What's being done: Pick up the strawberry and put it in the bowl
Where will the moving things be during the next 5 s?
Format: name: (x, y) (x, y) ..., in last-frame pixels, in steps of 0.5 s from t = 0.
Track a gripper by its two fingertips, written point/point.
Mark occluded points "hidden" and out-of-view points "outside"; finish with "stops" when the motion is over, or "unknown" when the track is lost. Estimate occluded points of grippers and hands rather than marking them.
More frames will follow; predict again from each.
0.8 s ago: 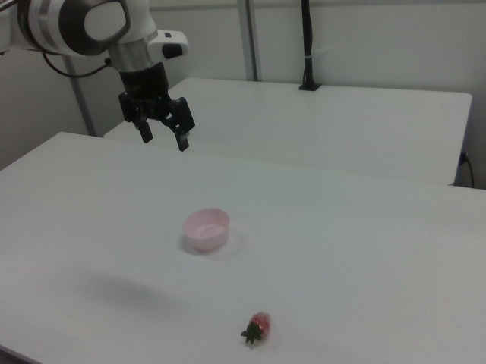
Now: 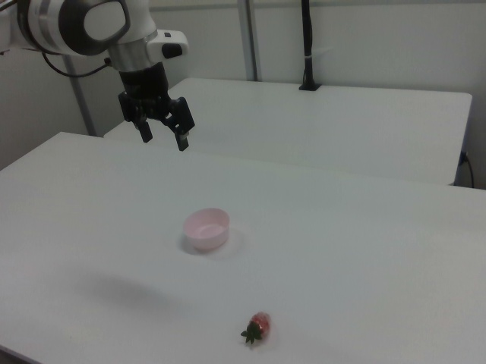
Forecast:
red strawberry: (257, 327) (257, 327) (257, 327) (257, 327) (256, 326) (251, 323) (235, 278) (219, 231) (209, 214) (205, 224) (204, 228)
gripper: (181, 147)/(148, 140) (190, 168)/(150, 164) (248, 237)/(207, 227) (280, 302)/(240, 289) (283, 330)/(244, 316) (265, 326)/(248, 320) (247, 296)/(232, 291) (226, 218)/(213, 213) (223, 222)/(213, 216) (213, 219)/(198, 209) (213, 198)/(190, 184)

